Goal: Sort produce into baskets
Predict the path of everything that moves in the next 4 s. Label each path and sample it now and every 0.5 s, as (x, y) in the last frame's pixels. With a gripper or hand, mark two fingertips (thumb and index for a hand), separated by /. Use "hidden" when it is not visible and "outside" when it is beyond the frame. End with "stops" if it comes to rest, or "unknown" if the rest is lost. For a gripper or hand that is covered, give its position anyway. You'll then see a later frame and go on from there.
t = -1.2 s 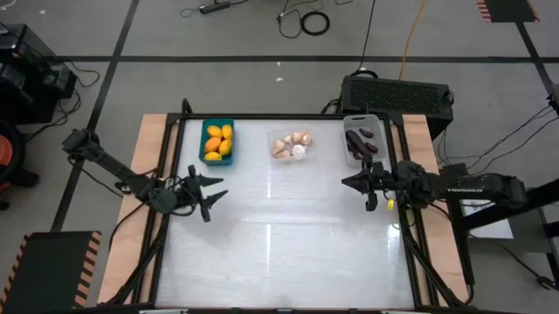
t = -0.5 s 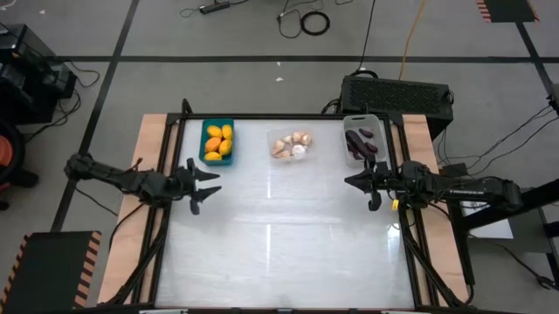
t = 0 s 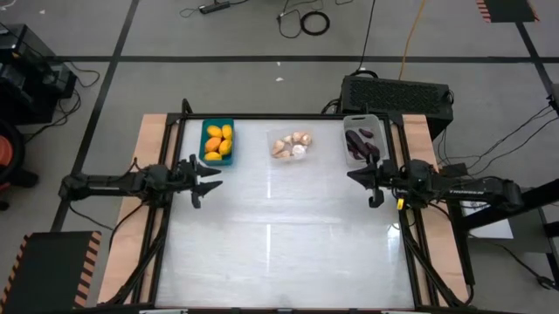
black-gloved hand: outside outside outside outside outside outside (467, 306)/(470, 295) (470, 288)/(470, 274) (472, 274)/(471, 258)
robot's right gripper: (347, 173)/(347, 173) (341, 181)/(341, 181) (341, 188)/(341, 188) stops

